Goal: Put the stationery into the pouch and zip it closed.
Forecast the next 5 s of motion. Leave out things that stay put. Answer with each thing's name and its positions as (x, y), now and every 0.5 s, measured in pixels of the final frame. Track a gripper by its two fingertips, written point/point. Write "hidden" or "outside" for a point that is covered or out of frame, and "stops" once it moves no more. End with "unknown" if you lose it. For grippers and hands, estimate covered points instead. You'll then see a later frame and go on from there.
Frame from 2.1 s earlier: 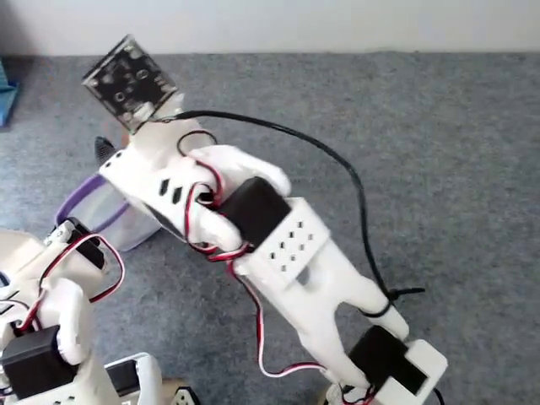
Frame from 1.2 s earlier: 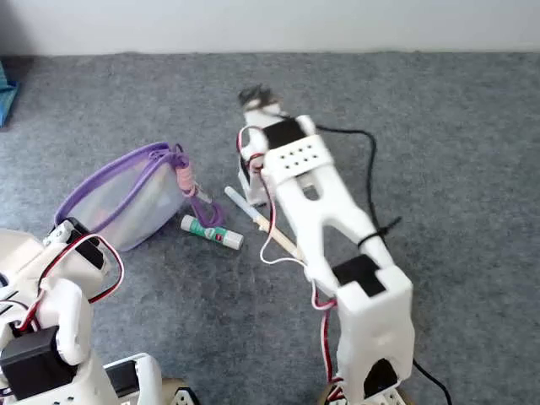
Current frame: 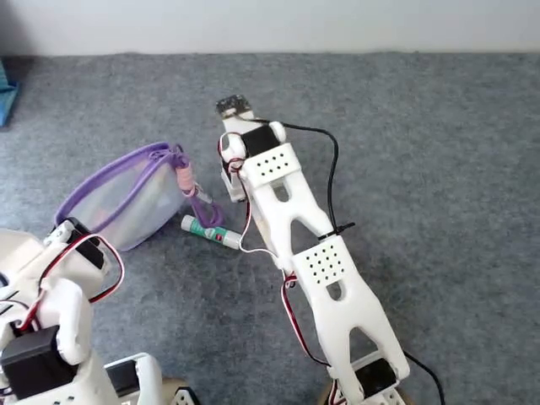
translucent purple zipper pouch: (123, 197) (123, 197) (123, 197) (123, 197) (123, 197) (123, 197) (110, 197) (84, 198) (75, 199) stops
pale blue and cream pen: (260, 223) (267, 207) (210, 183) (153, 159) (96, 135) hidden hidden (93, 204) (87, 205) stops
green and white glue stick: (212, 232) (212, 232) (212, 232) (212, 232) (212, 232) (212, 232) (212, 232) (212, 232) hidden hidden (267, 241)
left gripper: (73, 223)/(78, 224) (73, 223)/(78, 224) (73, 223)/(78, 224) (73, 223)/(78, 224) (73, 223)/(78, 224) (73, 223)/(78, 224) (59, 229)/(64, 231) (33, 240)/(38, 242) (25, 242)/(30, 245) stops
right gripper: (249, 208)/(259, 203) (254, 187)/(264, 183) (193, 160)/(207, 154) (132, 132)/(150, 126) (72, 105)/(93, 97) (114, 123)/(150, 108) (179, 162)/(222, 143) (230, 222)/(270, 201) (226, 249)/(262, 223) (245, 252)/(281, 227) (262, 253)/(297, 230)

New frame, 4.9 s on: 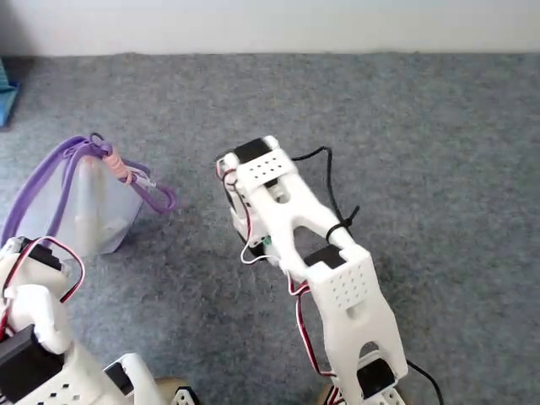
translucent purple zipper pouch: (75, 199) (75, 199) (75, 199) (75, 199) (83, 197) (86, 197) stops
pale blue and cream pen: (87, 205) (87, 205) (87, 205) (87, 205) (97, 202) hidden hidden hidden hidden (106, 201) (106, 201)
green and white glue stick: (267, 240) (269, 241) (255, 236) (253, 240) (265, 237) (173, 208) (81, 179) hidden hidden (84, 214) (85, 214)
left gripper: (25, 242)/(30, 245) (25, 242)/(30, 245) (25, 242)/(30, 245) (25, 242)/(30, 245) (35, 238)/(40, 240) (39, 235)/(44, 238) (44, 233)/(49, 235) stops
right gripper: (261, 254)/(295, 230) (265, 251)/(301, 230) (239, 237)/(273, 212) (239, 236)/(253, 226) (251, 232)/(266, 223) (154, 207)/(176, 192) (57, 183)/(86, 161) (35, 174)/(70, 146) (41, 163)/(79, 133) (119, 171)/(153, 147) (140, 182)/(171, 159)

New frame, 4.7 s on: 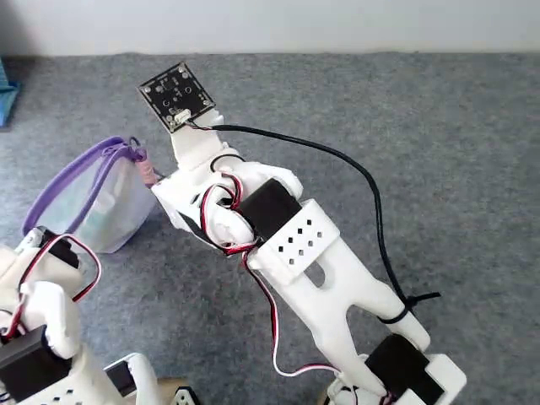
translucent purple zipper pouch: (90, 197) (90, 197) (90, 195) (90, 195) (138, 182) (164, 172) (175, 174) (187, 198) (219, 188) (283, 173) (319, 195)
pale blue and cream pen: (106, 201) (106, 201) (105, 199) (105, 199) (142, 185) (167, 179) (180, 184) (185, 196) (220, 199) (274, 181) (299, 198)
green and white glue stick: (85, 214) (85, 214) (90, 213) (92, 213) (131, 205) (155, 195) (167, 187) (175, 192) (213, 191) (279, 172) (315, 187)
left gripper: (45, 232)/(50, 235) (45, 232)/(50, 235) (45, 232)/(50, 235) (45, 232)/(50, 235) (96, 218)/(131, 205) (124, 231)/(177, 216) (133, 250)/(182, 242) (128, 226)/(165, 216) (135, 182)/(171, 174) (215, 154)/(251, 154) (231, 201)/(280, 219)
right gripper: (161, 185)/(192, 162) (126, 181)/(156, 157) (131, 169)/(149, 154) (132, 164)/(145, 154) (180, 147)/(193, 138) (202, 123)/(219, 113) (209, 123)/(230, 110) (238, 181)/(257, 167) (274, 209)/(291, 195) (303, 229)/(321, 214) (347, 223)/(369, 215)

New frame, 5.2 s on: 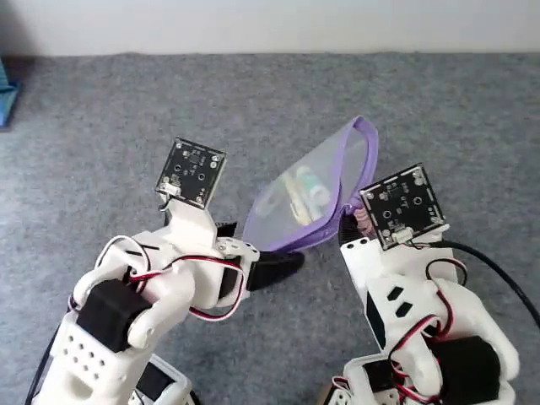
translucent purple zipper pouch: (314, 187) (314, 186) (315, 182) (314, 175) (308, 178) (294, 186) (283, 202) (284, 201) (302, 194) (319, 188) (326, 207)
orange and black marker: hidden hidden hidden hidden hidden hidden hidden hidden hidden (310, 187) (316, 198)
pale blue and cream pen: (295, 197) (292, 199) (289, 196) hidden hidden hidden hidden hidden hidden (321, 198) (323, 215)
green and white glue stick: (311, 186) (306, 184) (305, 181) (299, 177) hidden hidden hidden hidden hidden (324, 225) (318, 238)
cream patterned pen: (294, 201) (289, 202) hidden hidden hidden hidden hidden hidden hidden (326, 186) (330, 208)
small white eraser: (267, 205) hidden hidden hidden hidden hidden hidden hidden hidden (261, 191) (266, 192)
left gripper: (237, 223)/(304, 258) (275, 223)/(333, 262) (288, 211)/(333, 245) (301, 211)/(319, 221) (293, 220)/(305, 224) (274, 231)/(288, 235) (254, 248)/(268, 251) (251, 250)/(264, 254) (199, 241)/(238, 231) (147, 231)/(213, 209) (125, 237)/(199, 207)
right gripper: (347, 216)/(369, 209) (336, 215)/(357, 209) (334, 215)/(356, 207) (330, 210)/(352, 201) (336, 188)/(358, 179) (344, 154)/(366, 148) (339, 114)/(358, 111) (343, 105)/(360, 103) (372, 163)/(387, 161) (400, 220)/(413, 219) (402, 253)/(423, 253)

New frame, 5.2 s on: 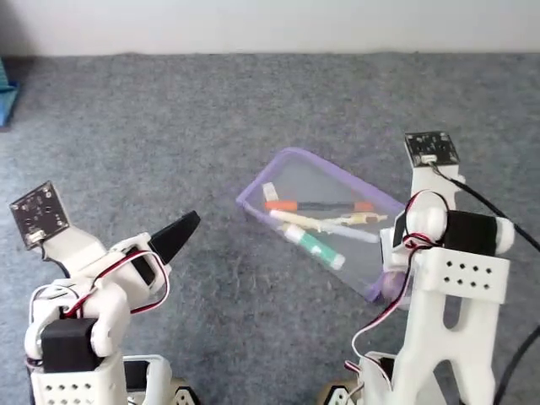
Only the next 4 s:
green and white glue stick: (315, 246) (320, 250) (320, 250) (320, 250) (322, 250) stops
left gripper: (123, 243)/(197, 212) (132, 251)/(204, 231) (149, 255)/(192, 244) (165, 260)/(180, 257) (170, 263)/(179, 262) (173, 265)/(182, 265) stops
right gripper: (396, 260)/(422, 261) (400, 273)/(428, 275) (389, 285)/(410, 288) (378, 298)/(392, 301) (377, 304)/(388, 308) (377, 309)/(388, 312) (376, 313)/(387, 316) (372, 313)/(383, 315) (369, 312)/(380, 314)

